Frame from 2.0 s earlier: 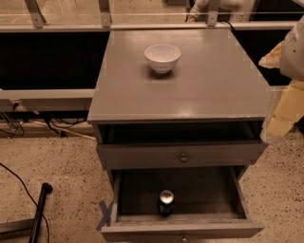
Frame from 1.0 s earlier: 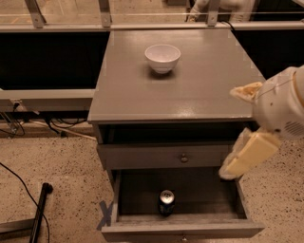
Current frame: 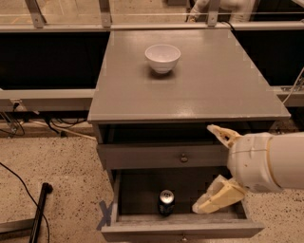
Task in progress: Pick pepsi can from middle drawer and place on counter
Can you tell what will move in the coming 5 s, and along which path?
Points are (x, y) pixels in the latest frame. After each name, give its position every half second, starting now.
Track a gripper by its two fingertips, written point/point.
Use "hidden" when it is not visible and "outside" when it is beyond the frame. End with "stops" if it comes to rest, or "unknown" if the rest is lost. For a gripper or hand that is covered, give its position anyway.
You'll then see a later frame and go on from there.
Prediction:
robot gripper: (208, 127)/(194, 209) (218, 155)/(187, 217) (218, 159)/(183, 216) (217, 161)/(184, 217) (210, 167)/(187, 223) (202, 174)/(183, 228) (193, 182)/(179, 233) (183, 181)/(170, 224) (177, 186)/(166, 215) (173, 188)/(164, 210) (171, 188)/(162, 209)

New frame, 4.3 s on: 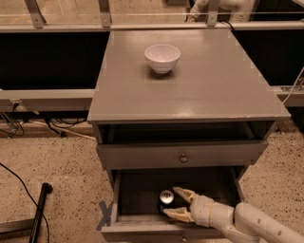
blue pepsi can: (166, 203) (166, 203) (166, 203) (166, 203) (165, 204) (170, 186) (177, 164) (182, 150) (183, 139) (181, 123) (181, 95)
robot gripper: (174, 188)/(164, 211) (172, 188)/(163, 210) (170, 188)/(161, 209) (169, 188)/(160, 208) (168, 188)/(160, 207) (174, 170)/(166, 190) (180, 147)/(173, 169) (185, 131)/(179, 156) (185, 119)/(181, 145) (181, 100)/(181, 128) (177, 67)/(183, 98)

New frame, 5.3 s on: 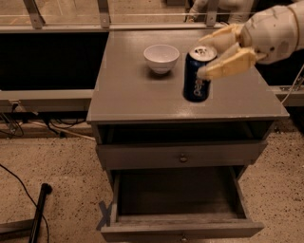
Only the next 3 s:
blue pepsi can: (199, 74) (213, 51) (217, 49) (224, 65) (223, 73) (214, 73) (198, 64)
robot gripper: (197, 44)/(199, 73) (214, 25)/(210, 49) (220, 25)/(212, 44) (227, 44)/(219, 60) (229, 50)/(220, 66) (232, 48)/(218, 68) (241, 43)/(219, 75)

